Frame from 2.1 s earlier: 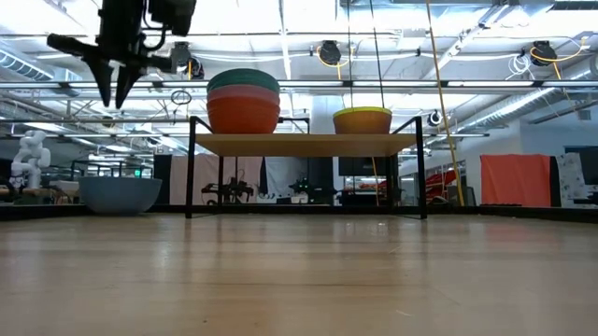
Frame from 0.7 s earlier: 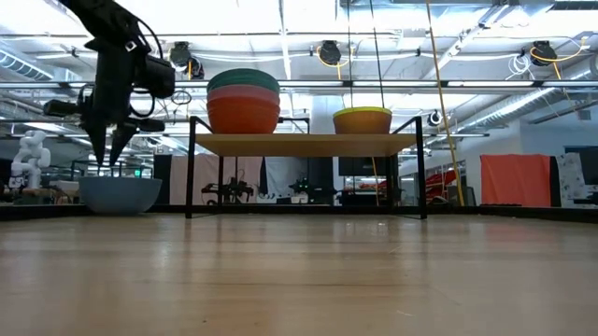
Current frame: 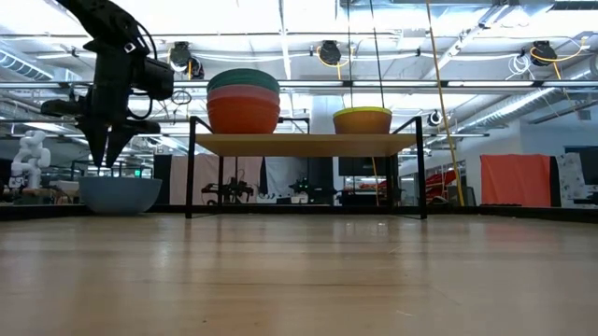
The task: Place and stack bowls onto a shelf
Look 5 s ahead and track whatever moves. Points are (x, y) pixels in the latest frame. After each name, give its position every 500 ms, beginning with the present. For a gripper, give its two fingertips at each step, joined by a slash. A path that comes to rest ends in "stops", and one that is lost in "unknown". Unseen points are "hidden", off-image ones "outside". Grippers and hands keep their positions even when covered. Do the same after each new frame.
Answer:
gray-blue bowl: (121, 195) (121, 195) (122, 195) (122, 195) (122, 195) (130, 195) (136, 196) (138, 196) (138, 196) (140, 196) (147, 196)
robot's left gripper: (99, 167)/(109, 168) (88, 176)/(98, 177) (98, 165)/(108, 165) (95, 174)/(104, 174) (99, 176)/(108, 176) (93, 182)/(102, 181) (112, 180)/(120, 178) (118, 179)/(125, 177) (115, 180)/(122, 178) (108, 180)/(115, 179) (116, 190)/(124, 188)

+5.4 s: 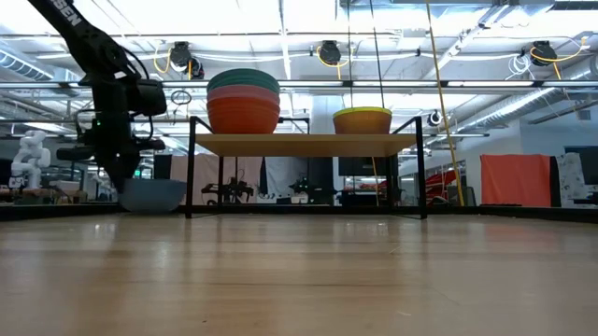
gray-blue bowl: (152, 196) (143, 193) (105, 176) (117, 145) (184, 59) (232, 5) (242, 26) (249, 64) (249, 71) (249, 71) (244, 84)
robot's left gripper: (122, 193)/(125, 192) (105, 190)/(105, 190) (64, 174)/(64, 174) (112, 157)/(113, 157) (213, 15)/(213, 14) outside (219, 45)/(220, 45) (229, 77)/(229, 76) (228, 80)/(229, 80) (229, 80)/(229, 80) (219, 99)/(221, 98)

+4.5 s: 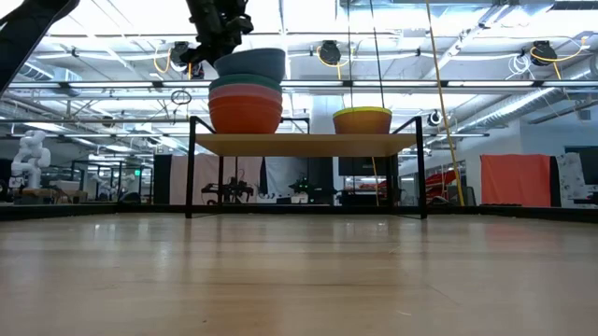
gray-blue bowl: (249, 71) (244, 85) (244, 84) (244, 83) (244, 83) (244, 83) (247, 86) stops
robot's left gripper: (229, 80)/(229, 80) (219, 99)/(221, 98) (220, 90)/(225, 87) (237, 29)/(241, 22) (240, 28)/(240, 28) (220, 87)/(220, 87) (229, 96)/(229, 96) (191, 33)/(192, 33) outside outside outside

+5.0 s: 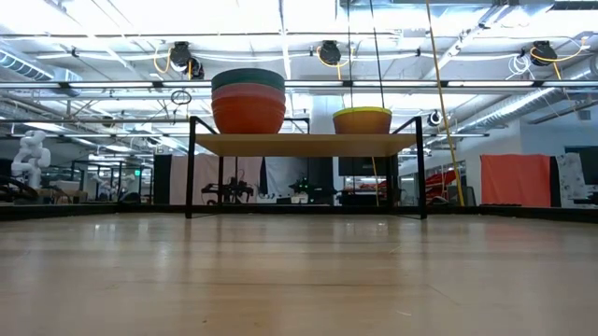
translucent orange bowl: hidden hidden hidden hidden hidden hidden (177, 100) (306, 30) hidden hidden hidden
robot's left gripper: outside outside outside outside outside outside (244, 40)/(244, 39) outside outside outside outside

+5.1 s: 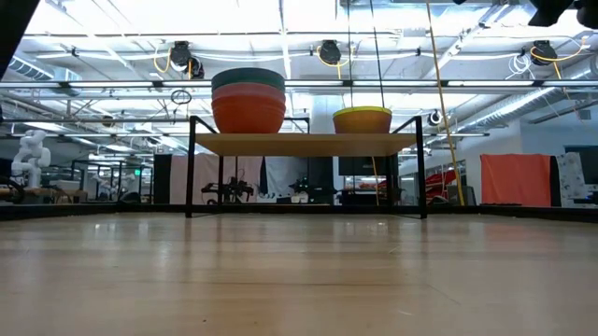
translucent orange bowl: hidden (371, 0) (341, 13) (311, 27) (302, 24) (308, 21) (321, 21) (330, 15) (339, 9) (347, 4) (353, 2)
robot's left gripper: outside outside outside (324, 1)/(324, 1) (319, 4)/(319, 4) outside outside outside outside outside outside
robot's right gripper: outside outside outside outside outside outside/(414, 6) (406, 7)/(394, 23) (394, 12)/(380, 28) outside/(363, 2) outside outside

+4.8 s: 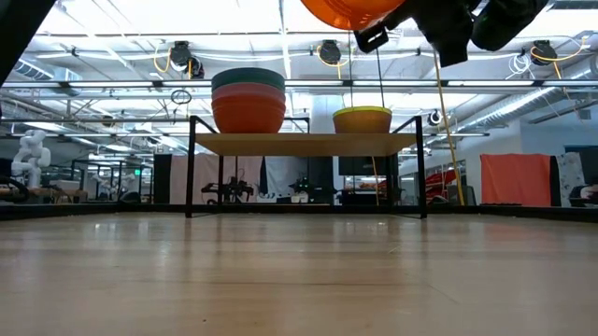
translucent orange bowl: (351, 2) (356, 1) (362, 1) (370, 1) (375, 0) (376, 1) (376, 3) (378, 4) (388, 4) (393, 9) (398, 11)
robot's right gripper: outside outside outside outside outside outside outside outside outside (413, 0)/(413, 0) (404, 21)/(404, 21)

